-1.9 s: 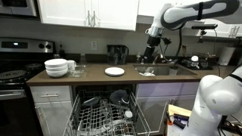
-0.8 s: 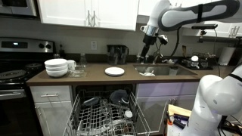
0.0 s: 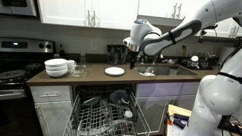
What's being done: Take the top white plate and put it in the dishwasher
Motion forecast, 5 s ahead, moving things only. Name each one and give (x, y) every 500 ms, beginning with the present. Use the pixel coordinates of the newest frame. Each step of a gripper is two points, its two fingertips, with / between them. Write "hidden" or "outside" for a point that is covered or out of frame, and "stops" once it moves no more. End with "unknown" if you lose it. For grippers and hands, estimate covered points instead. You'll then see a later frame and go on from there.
gripper: (131, 60)/(131, 68) (126, 63)/(127, 71) (123, 64)/(123, 72) (121, 62)/(122, 70) (119, 64)/(119, 73) (117, 66)/(117, 74) (116, 66)/(117, 75) (115, 65)/(116, 73) (115, 66)/(116, 75) (116, 67)/(117, 76) (119, 65)/(119, 74)

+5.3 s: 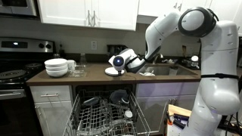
gripper: (119, 64)/(120, 73) (118, 66)/(118, 74) (117, 66)/(117, 75) (116, 67)/(116, 74) (116, 67)/(116, 76) (116, 68)/(116, 76) (116, 68)/(116, 76) (116, 69)/(116, 75) (116, 70)/(117, 75) stops

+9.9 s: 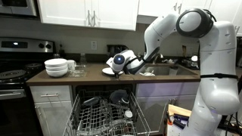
gripper: (115, 71)/(116, 76) (115, 73)/(115, 74) (115, 72)/(115, 73) (116, 72)/(116, 72) (117, 70)/(117, 70) (117, 69)/(117, 70) (117, 70)/(117, 71) (118, 72)/(118, 73) (117, 75)/(117, 75) stops

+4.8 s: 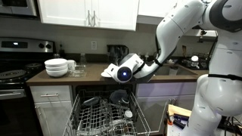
white plate: (112, 74) (111, 73) (110, 75) (109, 78) (107, 81) (107, 83) (107, 84) (107, 86) (106, 92) (107, 91) (108, 90)
gripper: (116, 76)/(116, 76) (115, 74)/(115, 75) (115, 77)/(116, 78) (114, 80)/(114, 81) (113, 84)/(113, 85) (113, 85)/(114, 86) (114, 86)/(114, 87) (114, 92)/(114, 92) (114, 97)/(114, 97) (116, 95)/(116, 96) (118, 93)/(118, 93)

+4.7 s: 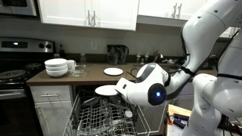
white plate: (108, 90) (108, 91) (109, 97) (110, 107) (111, 111) (111, 112) (111, 114) (112, 118) (112, 121) (113, 124) (116, 125)
gripper: (117, 93)/(117, 94) (118, 92)/(118, 93) (118, 100)/(118, 101) (119, 107)/(120, 108) (120, 109)/(120, 109) (120, 109)/(120, 110) (120, 109)/(120, 110) (120, 113)/(120, 113) (119, 119)/(120, 120) (120, 119)/(120, 120) (122, 119)/(122, 120)

